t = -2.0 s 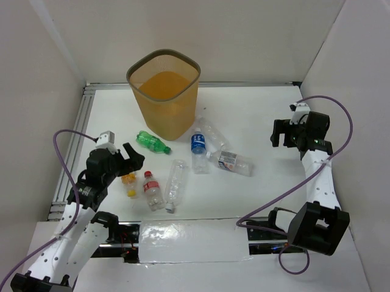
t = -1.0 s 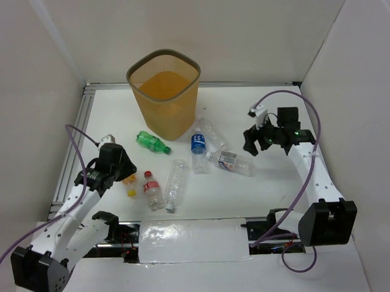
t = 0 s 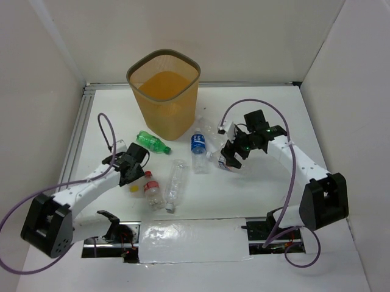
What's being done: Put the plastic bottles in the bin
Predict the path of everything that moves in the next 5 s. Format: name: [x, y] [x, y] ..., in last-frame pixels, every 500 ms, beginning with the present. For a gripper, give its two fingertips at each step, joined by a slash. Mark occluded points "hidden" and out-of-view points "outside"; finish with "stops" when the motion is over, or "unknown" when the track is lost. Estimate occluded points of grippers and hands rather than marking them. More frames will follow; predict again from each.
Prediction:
small bottle with yellow cap: [130, 179] [126, 112] [166, 67] hidden hidden hidden hidden hidden hidden hidden hidden
clear bottle with white and orange label: [231, 162] [231, 162] [231, 163] [226, 144] [203, 86] [165, 66] [167, 103] [168, 109] hidden hidden hidden
bottle with red cap and label: [153, 191] [153, 191] [153, 191] [153, 191] [153, 191] [153, 191] [153, 191] [154, 184] [159, 127] [163, 95] [166, 102]
robot's left gripper: [125, 180]/[137, 174] [127, 116]/[140, 110] [163, 71]/[176, 67] [154, 68]/[177, 64] [128, 159]/[147, 152] [131, 190]/[150, 181] [139, 195]/[158, 187] [150, 197]/[160, 194] [156, 152]/[169, 148] [157, 80]/[170, 75] [152, 72]/[173, 66]
robot's right gripper: [226, 165]/[233, 148] [226, 168]/[235, 151] [230, 170]/[234, 162] [232, 158]/[234, 145] [201, 80]/[208, 67] [158, 75]/[167, 60] [197, 54]/[209, 45] [230, 105]/[241, 94] [229, 133]/[241, 123] [222, 136]/[235, 126] [219, 136]/[232, 126]

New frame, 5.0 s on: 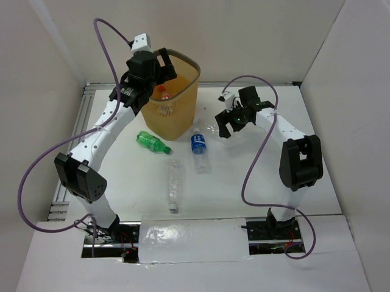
clear bottle with white cap: [215, 131] [218, 126] [227, 109] [221, 62] [153, 69] [168, 93] [166, 86] [166, 86] hidden [166, 86] [166, 86]
tall clear ribbed bottle: [174, 186] [174, 186] [174, 186] [174, 186] [174, 185] [174, 184] [176, 181] [181, 123] [160, 61] [161, 92] [161, 95]
robot's left gripper: [152, 73]/[173, 66] [131, 133]/[153, 132] [150, 181]/[171, 179] [160, 187]/[180, 187] [162, 191]/[182, 191] [159, 195]/[180, 194] [167, 193]/[180, 193] [184, 145]/[199, 148] [155, 67]/[169, 62] [150, 56]/[172, 50] [108, 128]/[126, 117]
robot's right gripper: [220, 136]/[233, 126] [216, 141]/[227, 131] [230, 127]/[238, 120] [227, 82]/[234, 70] [158, 84]/[162, 70] [176, 76]/[187, 60] [240, 96]/[243, 92] [220, 155]/[228, 143] [210, 159]/[220, 150] [196, 156]/[210, 150] [188, 153]/[205, 148]

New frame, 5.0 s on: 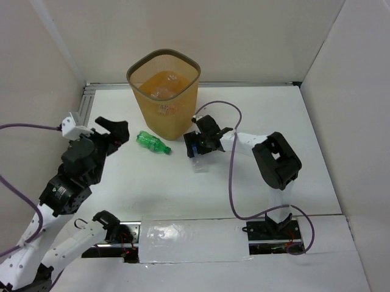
bottle with blue label: [198, 151] [211, 133] [231, 69] [175, 59] [172, 93] [177, 97] stops
green bottle: [152, 143] [152, 143] [152, 143] [152, 143] [152, 143] [152, 143] [153, 143] [152, 145] [153, 124] [158, 78] [165, 79]
robot's left gripper: [110, 133]/[127, 121] [134, 160]/[148, 146] [139, 155]/[151, 140] [135, 155]/[145, 139] [134, 156]/[143, 140] [141, 153]/[149, 137] [148, 147]/[156, 133] [148, 148]/[155, 137] [141, 124]/[151, 117] [151, 81]/[162, 77] [150, 70]/[167, 64]
robot's right gripper: [189, 154]/[205, 149] [206, 140]/[214, 137] [228, 78]/[236, 72] [167, 65]/[173, 56] [159, 72]/[172, 56] [240, 65]/[251, 57] [253, 120]/[265, 111] [257, 126]/[270, 116] [256, 139]/[264, 131] [257, 142]/[257, 141] [252, 155]/[264, 144]

